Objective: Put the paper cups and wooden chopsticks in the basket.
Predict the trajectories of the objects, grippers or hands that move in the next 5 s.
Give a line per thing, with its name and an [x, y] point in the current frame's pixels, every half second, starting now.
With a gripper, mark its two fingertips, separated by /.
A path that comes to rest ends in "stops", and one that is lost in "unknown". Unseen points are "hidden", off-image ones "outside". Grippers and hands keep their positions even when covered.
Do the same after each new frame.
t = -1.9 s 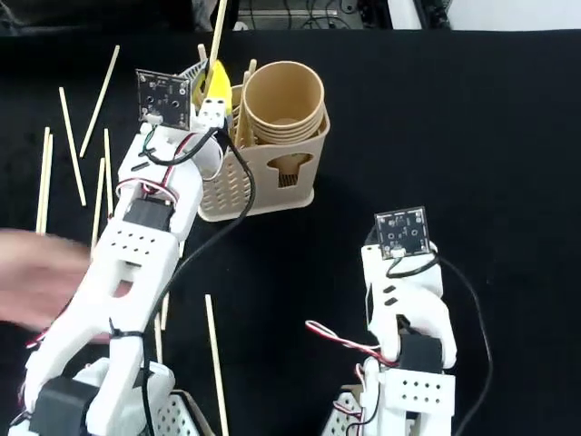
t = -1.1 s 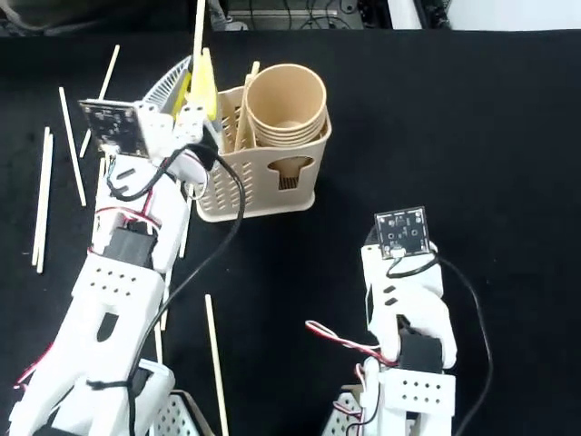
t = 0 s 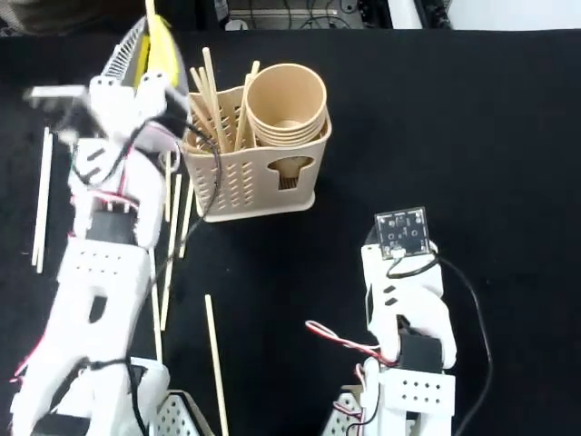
wooden chopstick: [152, 18] hidden hidden [143, 201] [143, 201] [143, 201] [143, 201] [143, 201] [135, 201] [111, 170] [112, 178]
wooden chopstick: hidden [126, 212] [138, 212] [148, 213] [148, 213] [148, 213] [148, 213] [147, 213] [134, 214] [120, 214] [136, 197]
wooden chopstick: [153, 283] [153, 283] [154, 283] [155, 283] [155, 283] [155, 283] [155, 283] [154, 283] [126, 281] [103, 172] [114, 108]
wooden chopstick: hidden [97, 216] [100, 225] [103, 229] hidden [74, 224] [74, 224] hidden hidden hidden hidden
wooden chopstick: hidden [109, 198] [116, 208] [123, 216] hidden hidden hidden [92, 223] [84, 231] hidden hidden
left gripper: [145, 16]/[156, 15] [56, 123]/[73, 123] [71, 165]/[106, 165] [84, 196]/[133, 196] [96, 187]/[115, 187] [94, 163]/[105, 163] [93, 133]/[111, 133] [117, 193]/[151, 193] [128, 203]/[145, 203] [103, 143]/[115, 143] [83, 71]/[97, 70]

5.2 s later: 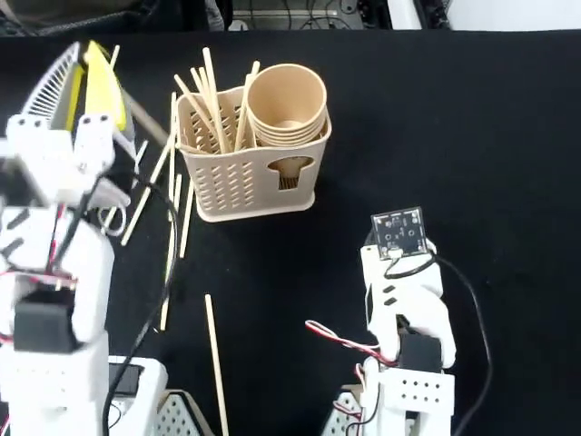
wooden chopstick: [121, 193] [121, 193] [121, 193] [121, 193] [115, 193] [109, 189] [107, 186] [107, 186] hidden hidden [106, 188]
wooden chopstick: [150, 186] [150, 186] [150, 186] [150, 186] [139, 177] [125, 178] [123, 180] [123, 180] hidden hidden [123, 180]
wooden chopstick: [127, 102] [172, 62] [195, 105] [227, 144] [242, 159] stops
left gripper: [78, 43]/[93, 42] [109, 0]/[125, 0] [142, 48]/[184, 47] [111, 125]/[160, 124] [97, 183]/[138, 182] [111, 187]/[125, 187] [113, 145]/[125, 145] [94, 95]/[111, 95] [105, 88]/[117, 87] [108, 97]/[122, 96] [91, 164]/[124, 164]

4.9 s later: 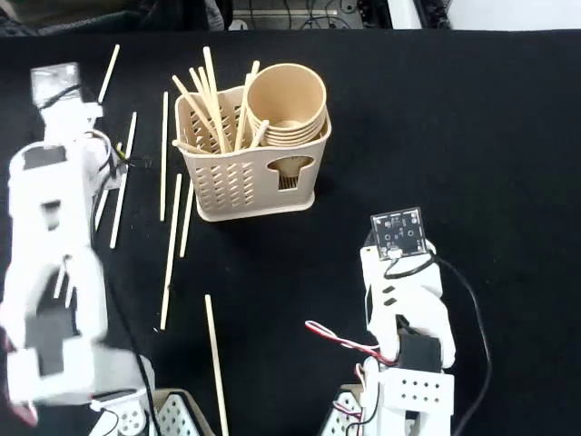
wooden chopstick: [107, 186] [102, 195] [94, 205] [90, 211] hidden [90, 211] hidden [90, 211] hidden hidden hidden
wooden chopstick: [123, 180] [123, 180] [119, 167] [101, 125] [94, 62] [155, 66] [196, 90] [203, 95] [211, 105] [223, 120] [231, 130]
left gripper: [91, 156]/[122, 156] [94, 194]/[132, 194] [106, 178]/[127, 178] [100, 137]/[112, 137] [96, 71]/[111, 69] [159, 76]/[171, 74] [151, 91]/[188, 90] [133, 124]/[172, 119] [130, 136]/[159, 132] [134, 131]/[152, 130] [136, 122]/[148, 122]

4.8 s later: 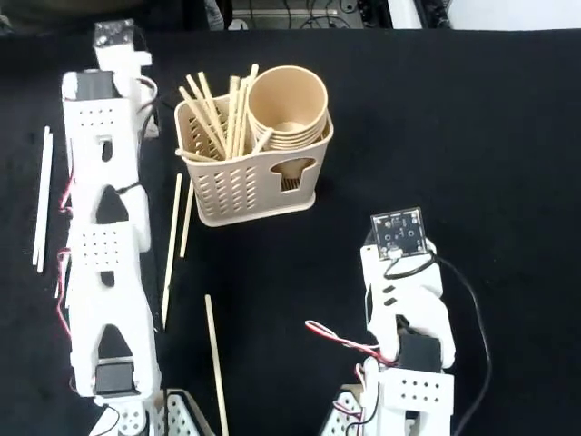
wooden chopstick: hidden hidden hidden [134, 64] [175, 86] [198, 125] [212, 158] [218, 167] stops
wooden chopstick: [41, 196] [41, 196] [41, 196] [41, 196] [41, 196] hidden [41, 196] [46, 196] [55, 196] [62, 195] [62, 195]
wooden chopstick: [45, 203] [45, 203] [45, 203] [45, 203] [45, 203] hidden [45, 203] [40, 199] [30, 192] [19, 184] [4, 177]
left gripper: [136, 129]/[148, 129] [137, 111]/[149, 111] [137, 94]/[150, 93] [138, 76]/[152, 74] [170, 96]/[203, 95] [99, 126]/[137, 123] [33, 172]/[69, 166] [27, 185]/[57, 179] [30, 172]/[50, 167] [30, 157]/[42, 154] [15, 152]/[30, 146]

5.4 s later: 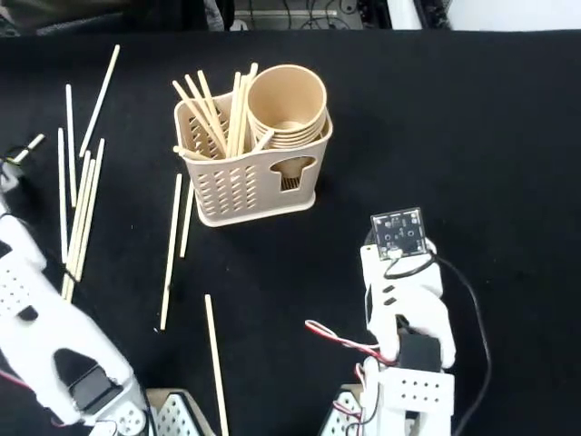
wooden chopstick: [0, 178] [0, 175] [0, 173] [3, 180] [18, 216] [34, 226] [50, 236] [66, 207] hidden hidden hidden
left gripper: [0, 195]/[13, 184] [0, 200]/[6, 188] [0, 204]/[0, 193] [1, 211]/[2, 198] [4, 220]/[14, 223] [30, 224]/[41, 233] [56, 228]/[68, 242] [52, 213]/[61, 221] [31, 185]/[40, 188] [7, 154]/[18, 154] [58, 69]/[72, 69]

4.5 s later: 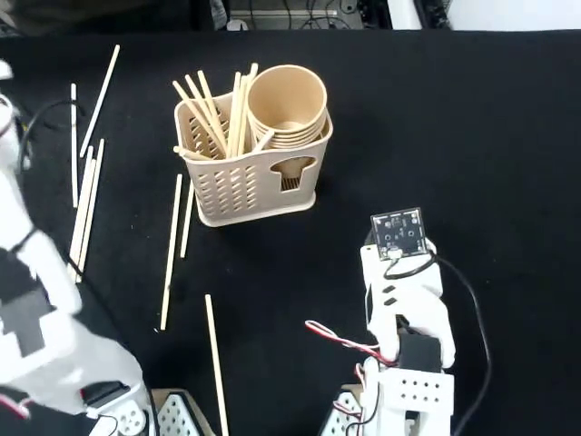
wooden chopstick: [90, 211] hidden hidden hidden [90, 211] [90, 211] [90, 211] [88, 211] [82, 212] [101, 222] [133, 236]
wooden chopstick: [79, 220] hidden hidden hidden [79, 220] [79, 220] [79, 220] [82, 216] [79, 197] [76, 142] [70, 68]
wooden chopstick: [81, 233] hidden hidden hidden [81, 233] [81, 233] [81, 233] [82, 229] [73, 224] hidden hidden
wooden chopstick: hidden hidden [131, 37] [155, 46] [204, 68] [224, 73] [234, 73] stops
wooden chopstick: hidden hidden [140, 52] [163, 55] [209, 101] [226, 125] [232, 128] stops
wooden chopstick: [74, 145] hidden hidden hidden [74, 145] [71, 140] [66, 132] [64, 137] [85, 150] [93, 156] [93, 156]
left gripper: [7, 154]/[18, 154] [58, 69]/[72, 69] [104, 6]/[121, 5] [140, 36]/[159, 32] [188, 78]/[224, 76] [155, 126]/[205, 124] [90, 181]/[139, 179] [70, 202]/[100, 201] [73, 186]/[86, 186] [71, 137]/[85, 135] [68, 69]/[84, 65]

